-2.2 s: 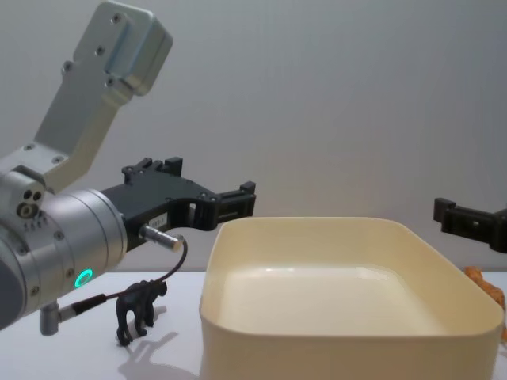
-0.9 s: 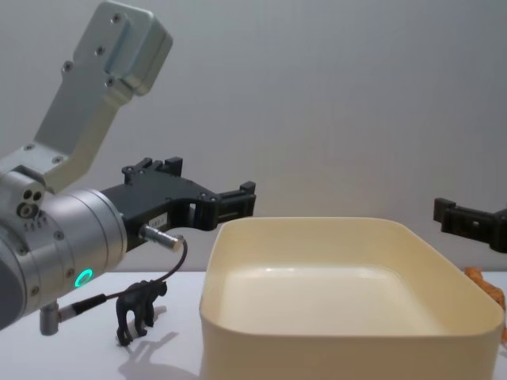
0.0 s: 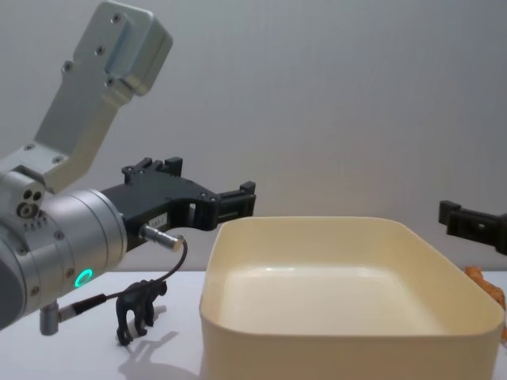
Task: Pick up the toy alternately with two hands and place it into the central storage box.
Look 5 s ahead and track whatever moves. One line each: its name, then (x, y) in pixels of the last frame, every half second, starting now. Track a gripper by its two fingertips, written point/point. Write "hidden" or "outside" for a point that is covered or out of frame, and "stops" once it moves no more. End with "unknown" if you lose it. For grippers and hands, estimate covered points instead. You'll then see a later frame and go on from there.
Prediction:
right gripper: (444, 213)/(505, 196) (497, 222)/(505, 206) outside outside outside outside outside outside outside outside (405, 196)/(417, 193)

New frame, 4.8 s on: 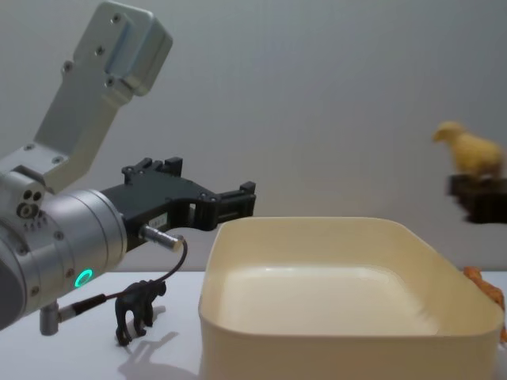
yellow toy sheep: (473, 154) (359, 183) (362, 181) (340, 203) (303, 252) (265, 305) stops
right gripper: (453, 187)/(465, 184) (333, 211)/(346, 207) (314, 215)/(373, 201) (303, 219)/(358, 190) (309, 231)/(350, 188) (317, 245)/(345, 188) (347, 214)/(383, 161) (391, 187)/(441, 147) outside outside outside

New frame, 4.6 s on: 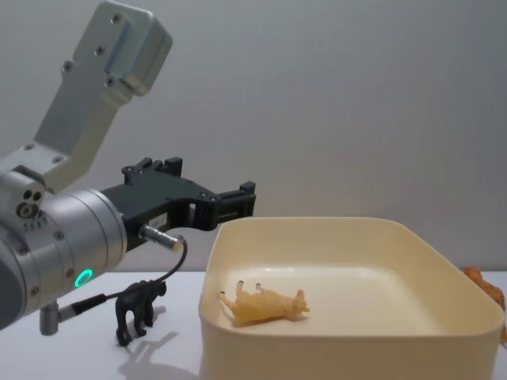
orange toy tiger: (489, 298) (489, 298) (489, 298) (489, 298) (487, 299) (486, 296) (475, 276) (438, 236) (400, 196) (368, 236) (337, 297)
right gripper: outside outside (491, 281)/(505, 272) (474, 294)/(505, 285) (476, 298)/(498, 290) (477, 296)/(492, 291) (463, 278)/(478, 274) (424, 236)/(439, 232) (384, 194)/(399, 190) (383, 179)/(413, 175) (392, 171)/(441, 166)

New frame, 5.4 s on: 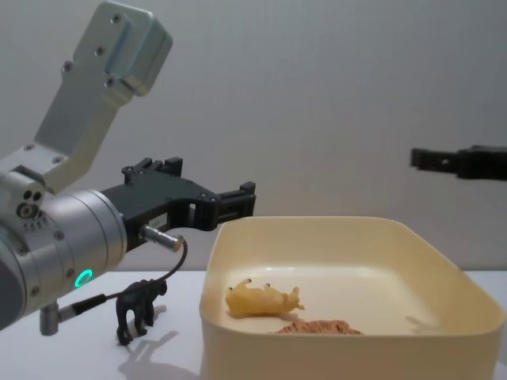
black toy panther: (139, 306) (139, 306) (139, 306) (139, 306) (138, 305) (137, 305) (135, 304) (131, 294) (134, 244) (171, 191) (227, 180)
left gripper: (176, 166)/(250, 192) (170, 172)/(246, 196) (146, 201)/(219, 222) (128, 226)/(198, 245) (113, 250)/(178, 267) (122, 270)/(168, 282) (131, 290)/(158, 297) (133, 290)/(151, 294) (135, 241)/(153, 245) (173, 187)/(189, 192) (229, 175)/(244, 181)
right gripper: (416, 158)/(475, 154) (462, 135)/(505, 135) (476, 128)/(505, 128) (478, 127)/(505, 127) stops

